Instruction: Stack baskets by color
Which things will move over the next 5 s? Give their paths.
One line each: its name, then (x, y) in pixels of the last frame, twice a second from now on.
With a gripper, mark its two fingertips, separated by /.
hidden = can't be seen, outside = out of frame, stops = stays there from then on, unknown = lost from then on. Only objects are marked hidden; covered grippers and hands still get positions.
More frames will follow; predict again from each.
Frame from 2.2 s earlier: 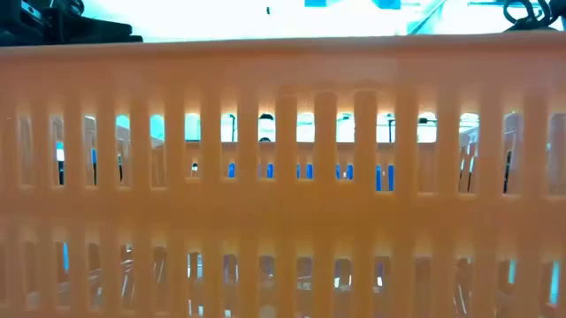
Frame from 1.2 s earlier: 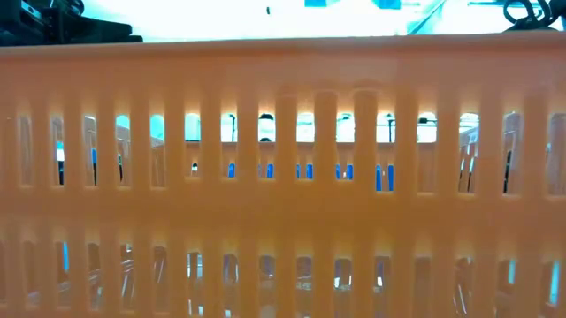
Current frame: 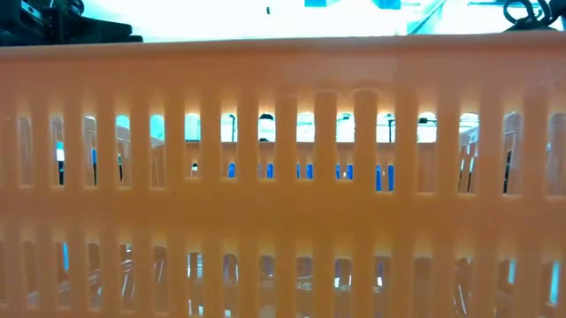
right gripper: (473, 93)/(486, 95) (473, 93)/(486, 95) (473, 93)/(486, 95) (473, 93)/(486, 95) (473, 93)/(486, 95) (473, 93)/(486, 95) (473, 93)/(486, 95) (472, 91)/(485, 94) (468, 80)/(480, 83) (460, 55)/(469, 60) (446, 21)/(452, 27)

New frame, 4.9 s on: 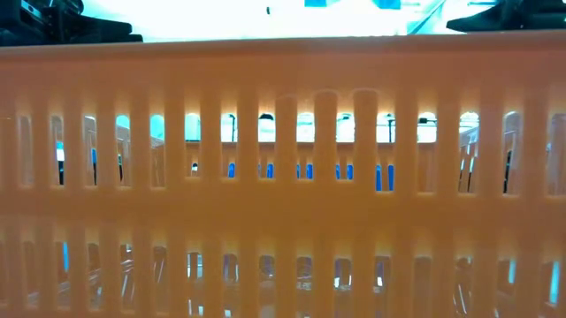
left gripper: (142, 38)/(132, 27) (145, 39)/(135, 30) (145, 40)/(135, 30) (145, 40)/(135, 30) (145, 45)/(135, 34) (144, 49)/(135, 39) (144, 50)/(135, 39) (145, 52)/(136, 41) (146, 53)/(137, 42) (144, 57)/(135, 46) (141, 66)/(131, 54)
right gripper: (447, 24)/(455, 28) (441, 8)/(444, 20) (416, 19)/(417, 29) (377, 47)/(388, 55) (341, 84)/(362, 90) (326, 123)/(345, 125) (321, 153)/(339, 153) (321, 167)/(336, 167) (323, 169)/(333, 169) (325, 151)/(330, 151) (335, 94)/(341, 94)

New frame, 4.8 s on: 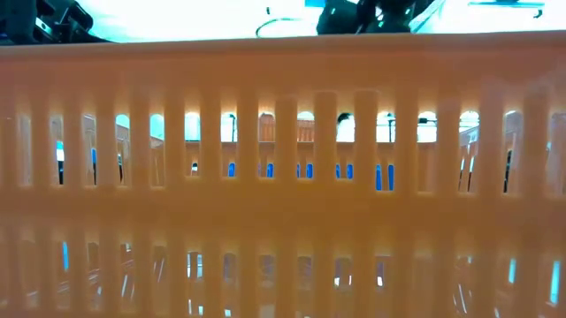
orange slotted basket: (287, 184) (287, 184) (287, 184) (287, 184) (290, 185) (293, 185) (296, 186) (301, 190) (308, 192) (315, 193) (315, 193)
orange slotted basket: (287, 133) (297, 49) (293, 23) (286, 13) (288, 28) (296, 48) (313, 61) (321, 87) (318, 132) (315, 169) (315, 169)
left gripper: (141, 64)/(132, 52) (140, 69)/(130, 58) (139, 73)/(129, 61) (138, 75)/(128, 64) (138, 77)/(128, 65) (138, 78)/(128, 66) (138, 78)/(128, 66) (138, 78)/(128, 66) (138, 78)/(128, 66) (137, 81)/(128, 69) (132, 97)/(124, 85)
right gripper: (324, 126)/(329, 126) (353, 45)/(359, 46) (379, 19)/(385, 21) (404, 7)/(411, 9) (440, 20)/(449, 22) (472, 38)/(483, 40) (474, 54)/(486, 56) (457, 83)/(470, 84) (444, 121)/(464, 122) (424, 149)/(451, 149) (376, 135)/(406, 135)

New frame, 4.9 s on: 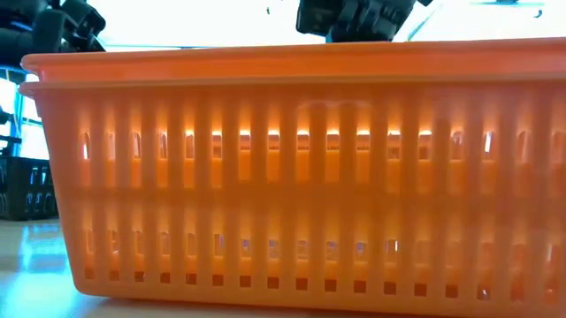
left gripper: (135, 92)/(126, 79) (119, 119)/(115, 106) (95, 134)/(106, 124) (66, 146)/(88, 140) (56, 158)/(75, 153) (50, 168)/(64, 165) (55, 169)/(65, 166) (61, 169)/(67, 168) (108, 152)/(114, 150) (169, 125)/(174, 123) (213, 90)/(217, 88)
right gripper: (385, 137)/(416, 137) (341, 128)/(367, 128) (319, 132)/(347, 130) (311, 129)/(340, 129) (311, 129)/(340, 129) (312, 129)/(340, 129) (313, 130)/(340, 131) (315, 131)/(340, 132) (317, 125)/(344, 126) (311, 110)/(338, 110) (302, 96)/(327, 98)

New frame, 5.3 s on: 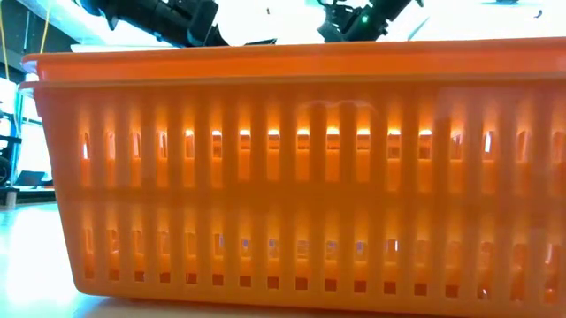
black slotted basket: (246, 72) (256, 35) (243, 26) (281, 64) hidden hidden hidden hidden hidden hidden hidden
left gripper: (237, 69)/(241, 66) (250, 29)/(252, 26) (256, 11)/(258, 7) (276, 58)/(279, 56) (270, 110)/(274, 109) (271, 127)/(275, 126) (272, 144)/(277, 143) (272, 161)/(278, 161) (270, 155)/(281, 155) (268, 147)/(284, 147) (267, 149)/(284, 149)
right gripper: (296, 88)/(320, 92) (292, 88)/(314, 93) (299, 110)/(320, 113) (310, 141)/(332, 143) (314, 161)/(335, 161) (315, 164)/(334, 164) (316, 167)/(332, 167) (317, 170)/(331, 170) (328, 154)/(341, 154) (346, 134)/(358, 134) (353, 124)/(366, 124)

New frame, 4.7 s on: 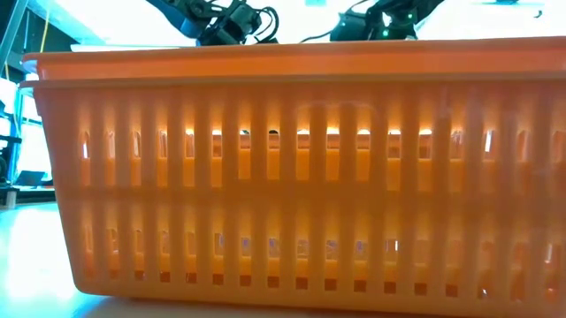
left gripper: (267, 143)/(285, 143) (266, 153)/(283, 153) (266, 163)/(282, 163) (266, 170)/(280, 170) (269, 166)/(276, 166) (268, 144)/(275, 144) (268, 133)/(275, 133) (266, 139)/(273, 139) (259, 136)/(266, 136) (252, 134)/(259, 134) (246, 132)/(253, 132)
right gripper: (352, 125)/(364, 125) (354, 123)/(367, 123) (357, 121)/(369, 121) (358, 119)/(371, 119) (359, 119)/(372, 119) (364, 121)/(376, 121) (375, 123)/(387, 123) (382, 127)/(395, 127) (375, 134)/(388, 134) (368, 141)/(382, 141) (365, 147)/(382, 147)

